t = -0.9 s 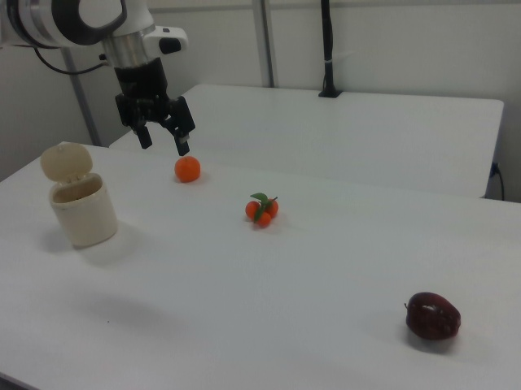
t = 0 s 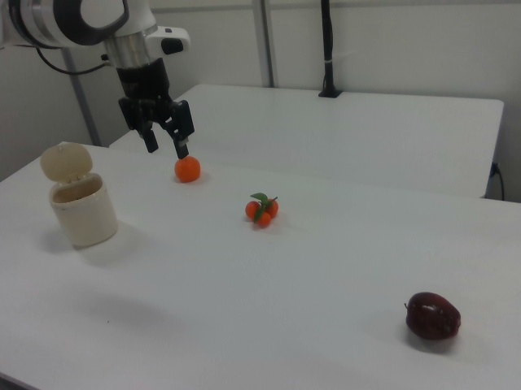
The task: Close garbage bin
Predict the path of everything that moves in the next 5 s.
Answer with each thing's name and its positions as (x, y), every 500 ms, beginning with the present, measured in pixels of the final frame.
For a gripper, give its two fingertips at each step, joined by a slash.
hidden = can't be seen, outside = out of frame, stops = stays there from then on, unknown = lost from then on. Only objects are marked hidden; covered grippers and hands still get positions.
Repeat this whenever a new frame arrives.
cream garbage bin lid: (67, 163) (67, 163) (67, 163) (67, 163) (67, 163) (67, 163) (67, 164) (68, 166) (69, 169) (71, 175) (74, 183)
gripper: (184, 156)/(155, 150) (172, 157)/(172, 157) (170, 159)/(169, 159) (147, 139)/(147, 139) (108, 118)/(108, 118) (72, 120)/(72, 120) (61, 131)/(61, 131) (60, 146)/(59, 146) (64, 154)/(64, 154) (73, 168)/(73, 168) (77, 184)/(77, 184)

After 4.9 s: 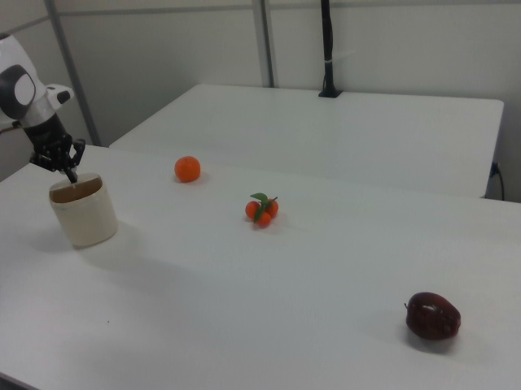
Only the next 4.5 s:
gripper: (76, 179)/(75, 179) (79, 190)/(78, 190) (79, 191)/(79, 191) (79, 191)/(79, 191) (80, 192)/(79, 192) (80, 192)/(79, 192) (80, 192)/(79, 192) (83, 190)/(83, 190) (116, 170)/(116, 170) (143, 162)/(143, 162)

